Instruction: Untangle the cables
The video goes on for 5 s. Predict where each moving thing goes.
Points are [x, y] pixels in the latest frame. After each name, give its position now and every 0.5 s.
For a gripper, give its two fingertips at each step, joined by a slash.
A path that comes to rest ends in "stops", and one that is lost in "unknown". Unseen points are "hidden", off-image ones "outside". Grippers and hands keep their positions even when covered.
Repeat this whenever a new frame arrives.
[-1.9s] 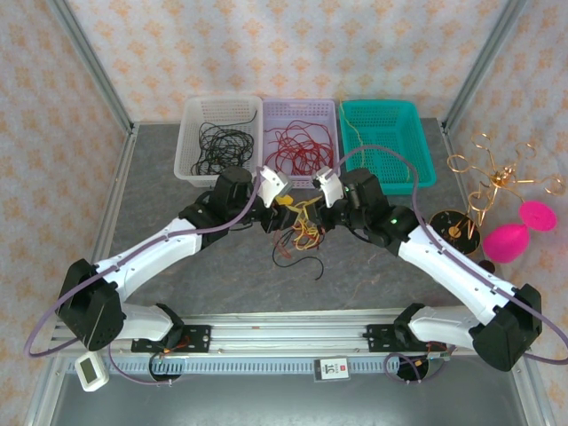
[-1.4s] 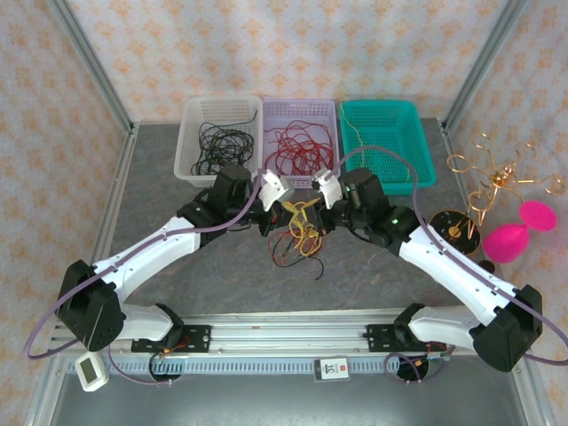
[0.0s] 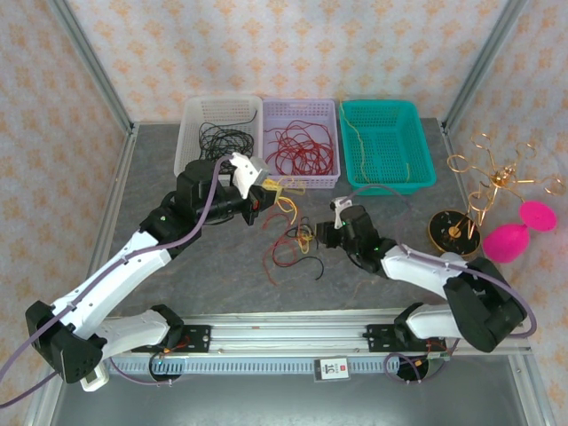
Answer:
long yellow cable: [288, 200] [288, 199] [287, 196] [286, 192] [288, 182] [288, 173] [283, 164] [283, 170] [293, 197] [292, 204] [293, 206]
red cable: [280, 241] [292, 240] [291, 241] [290, 239] [289, 233] [288, 224] [287, 210] [281, 204] [284, 222] stops
black cable: [301, 234] [310, 246] stops
short yellow cable: [304, 239] [313, 251] [312, 250] stops
robot's left gripper: [281, 188]/[281, 188] [280, 188]/[281, 189] [281, 188]/[281, 189] [281, 188]/[281, 188] [279, 185]/[280, 185] [265, 157]/[265, 157] [265, 152]/[265, 152] [258, 143]/[258, 144] [277, 171]/[278, 171] [280, 181]/[280, 181] [281, 182]/[282, 182]
robot's right gripper: [319, 226]/[325, 225] [309, 213]/[318, 208] [291, 213]/[296, 206] [289, 208]/[296, 200] [293, 199]/[294, 198] [320, 198]/[320, 198] [323, 212]/[323, 212] [321, 205]/[335, 200] [301, 178]/[317, 171] [301, 173]/[316, 165] [292, 183]/[304, 172]

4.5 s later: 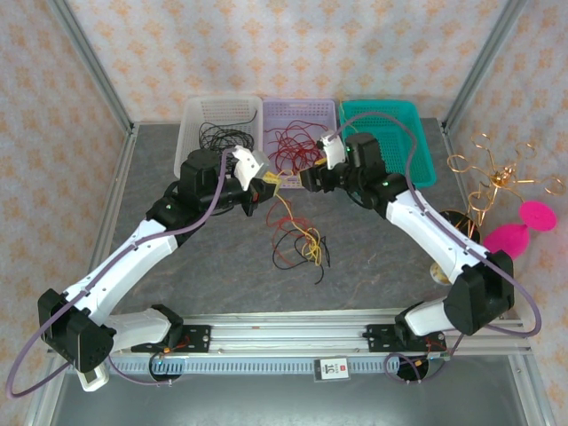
long yellow cable: [292, 204] [293, 206] [293, 208] [293, 209] [294, 209] [294, 213] [295, 218] [295, 218] [295, 218] [296, 217] [298, 210]
robot's left gripper: [280, 181]/[280, 181] [281, 182]/[281, 182] [281, 185]/[282, 185] [281, 185]/[281, 185] [280, 185]/[280, 185] [284, 193]/[284, 194] stops
robot's right gripper: [301, 173]/[316, 165] [292, 183]/[304, 172] [291, 182]/[299, 175] [298, 177]/[298, 177] [313, 181]/[322, 175] [297, 192]/[304, 181] [296, 192]/[301, 183] [298, 194]/[306, 181] [296, 195]/[302, 187] [302, 184]/[302, 184] [328, 167]/[328, 167]

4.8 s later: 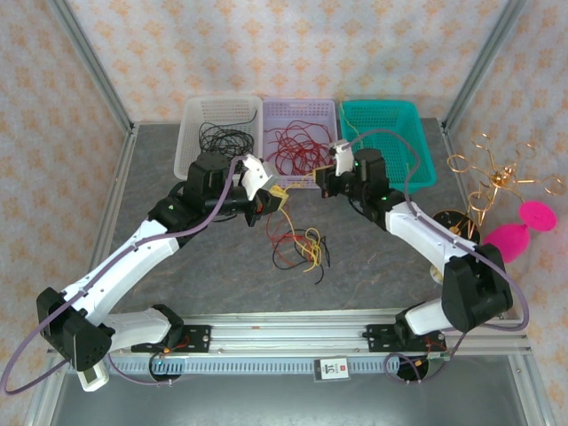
long yellow cable: [298, 214] [298, 203] [301, 197] [308, 197] [316, 197] [320, 194] [322, 189] [328, 183] [354, 169] [380, 155] [395, 146]
red cable: [285, 233] [284, 230] [285, 227] [288, 225] [291, 224] [295, 222] [300, 218] [303, 216] [300, 218] [298, 221] [296, 219]
robot's left gripper: [287, 196]/[287, 196] [283, 194]/[283, 194] [282, 168]/[282, 169] [287, 162]/[288, 162] [298, 172]/[298, 173] [283, 162]/[301, 178] [289, 191]/[303, 213] [303, 199]/[304, 200] [282, 206]/[282, 207] [274, 206]/[274, 207] [271, 192]/[272, 193]
robot's right gripper: [316, 172]/[316, 172] [339, 166]/[340, 166] [315, 205]/[327, 200] [314, 214]/[324, 206] [290, 196]/[297, 186] [297, 187]/[297, 187] [302, 177]/[302, 177] [306, 172]/[306, 172] [369, 117]/[369, 117] [386, 107]/[386, 107] [371, 138]/[384, 142]

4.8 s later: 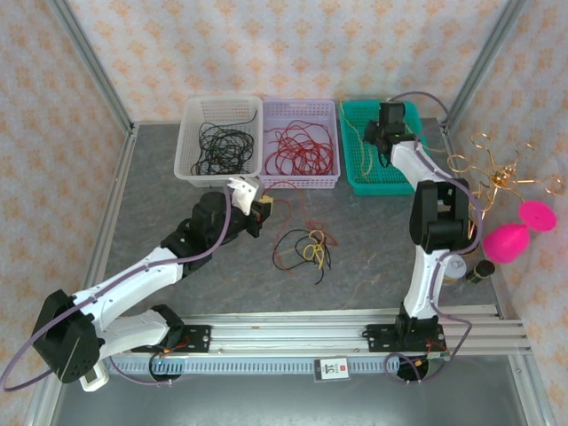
red cable: [296, 222] [295, 215] [293, 209] [288, 213] [280, 193] [265, 136] [258, 95] [275, 117] [281, 126] [288, 135] [293, 142]
robot's left gripper: [272, 200]/[272, 200] [270, 192]/[270, 192] [269, 179]/[269, 179] [269, 188]/[269, 188] [267, 170]/[268, 170] [246, 113]/[246, 113] [223, 43]/[224, 44] [261, 41]/[262, 41] [278, 46]/[279, 46] [290, 108]/[298, 110] [268, 134]/[286, 138]
robot's right gripper: [374, 131]/[377, 132] [372, 128]/[388, 133] [355, 152]/[370, 154] [299, 207]/[312, 193] [290, 189]/[302, 184] [285, 206]/[297, 203] [294, 225]/[310, 223] [296, 206]/[315, 203] [320, 215]/[339, 214] [326, 226]/[345, 226] [324, 239]/[342, 238]

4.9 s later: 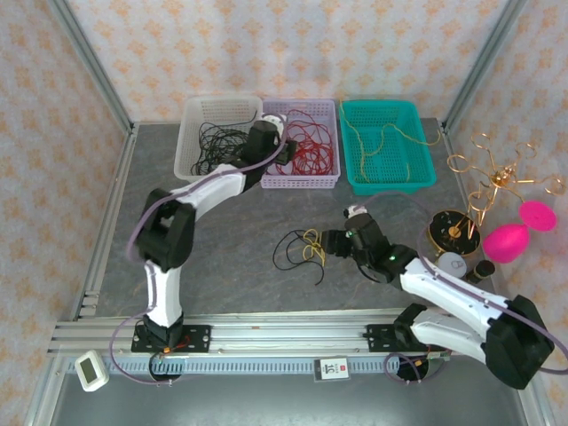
black cable: [306, 248] [306, 248] [305, 248] [304, 242] [302, 222] [301, 220] [300, 223] [298, 232] [292, 226] stops
robot's left gripper: [271, 136]/[290, 141] [244, 196]/[257, 199] [244, 223]/[256, 225] [248, 223]/[260, 225] [268, 199]/[282, 209] [277, 188]/[292, 200] [284, 183]/[289, 186] [277, 176]/[278, 177] [261, 185]/[274, 192] [248, 217]/[260, 218] [247, 215]/[258, 217]
robot's right gripper: [326, 236]/[345, 236] [299, 234]/[311, 229] [302, 242]/[312, 236] [306, 234]/[307, 233] [299, 194]/[299, 194] [295, 196]/[296, 196] [295, 197]/[295, 197] [295, 195]/[296, 193] [296, 192]/[303, 187] [293, 213]/[305, 209] [293, 205]/[307, 202]

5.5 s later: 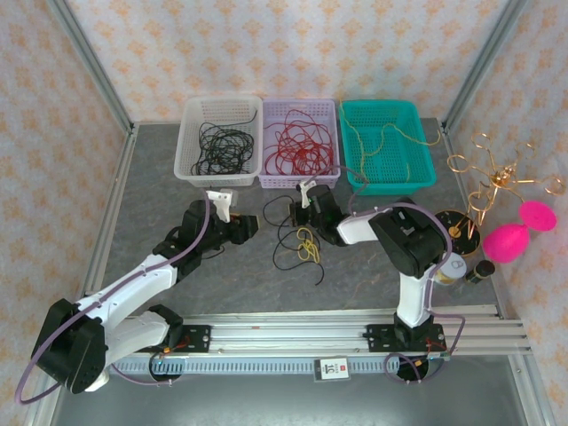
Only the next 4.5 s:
black cable: [288, 224] [288, 218] [289, 221] [289, 220] [285, 211] [271, 176] [246, 136] [233, 127] [230, 138] [227, 149]
short yellow cable: [307, 245] [299, 241] [301, 240] [300, 241] [293, 239] [265, 220] [259, 216] stops
robot's left gripper: [246, 217]/[257, 218] [243, 191]/[263, 198] [257, 190]/[274, 206] [264, 196]/[277, 212] [274, 202]/[275, 202] [261, 158]/[261, 158] [226, 96]/[226, 96] [199, 95]/[200, 95] [208, 133]/[214, 132] [188, 135]/[212, 130]
robot's right gripper: [292, 206]/[293, 206] [292, 190]/[292, 190] [291, 199]/[291, 199] [289, 201]/[289, 201] [284, 203]/[292, 194] [268, 223]/[275, 218] [272, 235]/[280, 230] [295, 234]/[307, 229] [311, 242]/[324, 240] [307, 263]/[321, 259]

